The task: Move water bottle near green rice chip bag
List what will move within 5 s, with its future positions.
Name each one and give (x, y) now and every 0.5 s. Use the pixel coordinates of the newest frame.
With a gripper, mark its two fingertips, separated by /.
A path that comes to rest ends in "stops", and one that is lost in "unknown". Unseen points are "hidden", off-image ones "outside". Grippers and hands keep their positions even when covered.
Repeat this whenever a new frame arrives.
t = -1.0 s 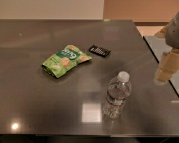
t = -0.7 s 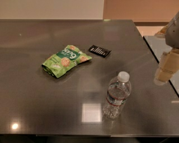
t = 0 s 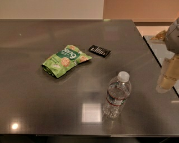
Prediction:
clear plastic water bottle: (117, 96) (117, 96) (117, 96) (117, 96) (117, 96) (116, 94) (112, 91) (104, 79) (95, 67) (89, 60) (87, 56)
robot gripper: (149, 41)/(160, 91) (136, 50)/(155, 105) (123, 58)/(145, 116) (118, 66)/(135, 111) (113, 74)/(125, 107) (108, 78)/(117, 103) (106, 74)/(113, 97) (100, 62)/(103, 85) (93, 50)/(94, 72) (87, 43)/(86, 64) (84, 40)/(83, 60)

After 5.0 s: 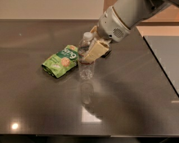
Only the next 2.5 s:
clear plastic water bottle: (87, 56) (85, 57) (83, 57) (81, 57) stops
robot gripper: (84, 40)/(83, 60) (82, 41)/(80, 59) (80, 41)/(78, 59) (78, 41)/(76, 59) (77, 41)/(75, 59) (77, 41)/(75, 58)

